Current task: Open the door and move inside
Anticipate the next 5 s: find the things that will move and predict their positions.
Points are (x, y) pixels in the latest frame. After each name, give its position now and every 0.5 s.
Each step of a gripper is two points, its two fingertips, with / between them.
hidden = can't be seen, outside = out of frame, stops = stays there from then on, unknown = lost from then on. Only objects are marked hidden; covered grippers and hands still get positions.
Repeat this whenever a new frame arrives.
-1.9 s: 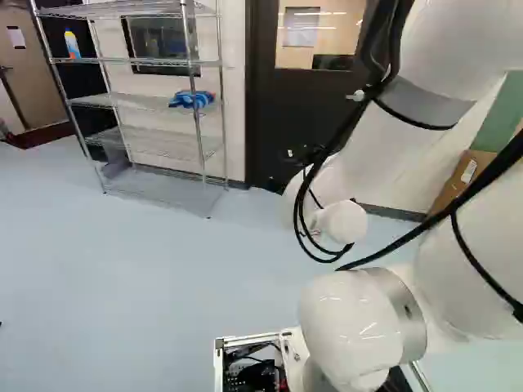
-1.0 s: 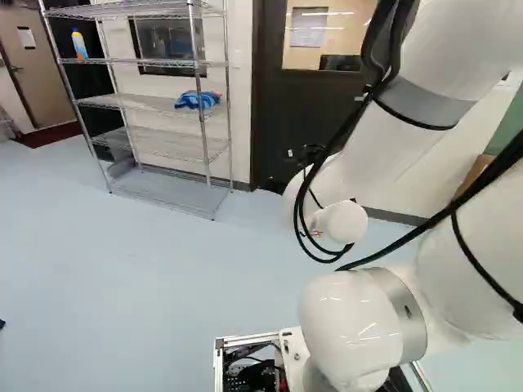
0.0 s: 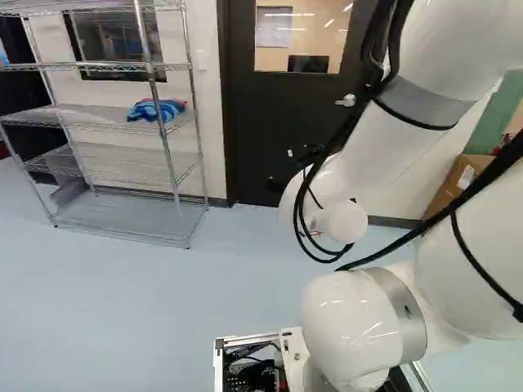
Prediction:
dark door with window: (289, 99) (265, 103) (242, 106) (228, 110) (221, 115) (202, 121) (193, 125) (186, 128) stops
robot's right gripper: (271, 178)/(306, 176) (271, 178)/(306, 176) (271, 178)/(306, 176) (271, 178)/(306, 176) (271, 178)/(306, 176) (271, 178)/(306, 176) (271, 178)/(306, 176) (271, 178)/(306, 176) (270, 176)/(305, 174) (270, 164)/(304, 163) (271, 152)/(305, 151)

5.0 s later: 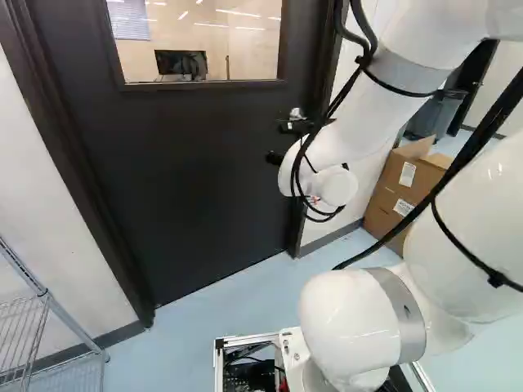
robot's right gripper: (271, 152)/(305, 151) (271, 140)/(304, 137) (270, 130)/(303, 125) (268, 121)/(299, 112) (265, 113)/(294, 102) (264, 113)/(292, 102) (263, 122)/(291, 111) (263, 130)/(290, 120) (263, 139)/(289, 129) (263, 146)/(289, 137) (262, 154)/(288, 145)

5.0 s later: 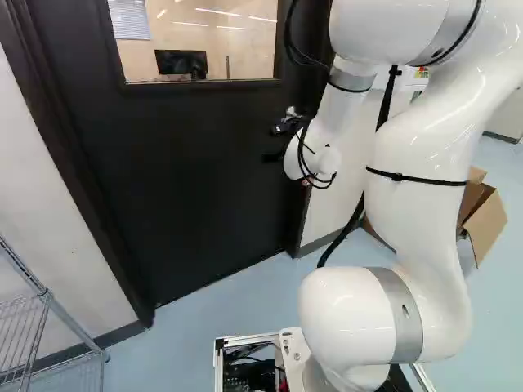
dark door with window: (183, 128) (183, 128) (183, 128) (183, 128) (181, 127) (180, 127) (177, 126) (173, 124) (168, 123) stops
robot's right gripper: (262, 154)/(288, 145) (262, 157)/(287, 148) (260, 156)/(284, 147) (257, 155)/(280, 145) (253, 153)/(275, 142) (247, 151)/(268, 140) (240, 149)/(260, 137) (234, 147)/(252, 134) (227, 145)/(245, 131) stops

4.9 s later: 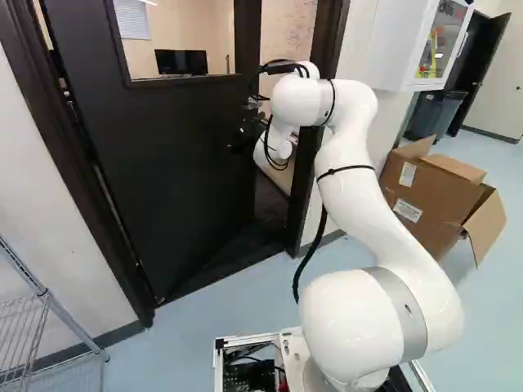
dark door with window: (166, 122) (166, 122) (166, 122) (166, 122) (166, 122) (166, 122) (166, 122) (166, 122) (166, 122) (166, 122) (187, 122)
robot's right gripper: (228, 145)/(246, 132) (233, 146)/(252, 134) (239, 146)/(261, 137) (246, 147)/(270, 140) (253, 149)/(279, 143) (261, 151)/(289, 148) (269, 154)/(299, 154) (277, 159)/(308, 160) (281, 164)/(314, 165) stops

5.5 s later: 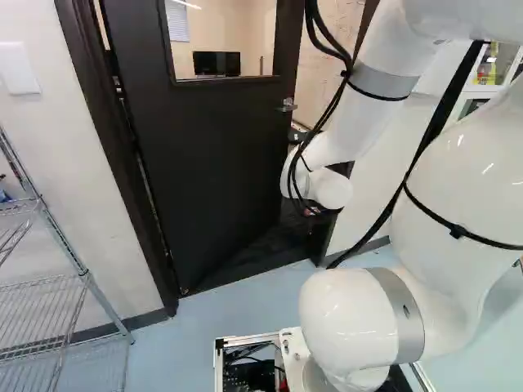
dark door with window: (208, 122) (212, 125) (215, 128) (222, 132) (228, 137) stops

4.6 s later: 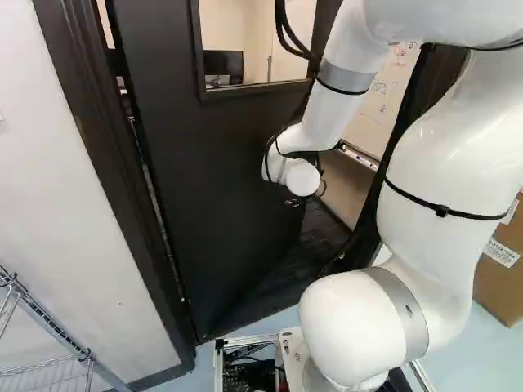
dark door with window: (229, 138) (226, 137) (222, 136) (219, 136) (214, 135) (208, 134) (203, 132) (197, 131) (192, 130) (186, 129) (179, 128)
robot's right gripper: (279, 159)/(310, 167) (274, 158)/(305, 167) (267, 157)/(297, 166) (259, 156)/(288, 164) (251, 155)/(280, 162) (243, 153)/(273, 160) (236, 152)/(265, 158) (228, 152)/(257, 156) (219, 151)/(249, 154) (210, 151)/(240, 152) (201, 151)/(231, 149)

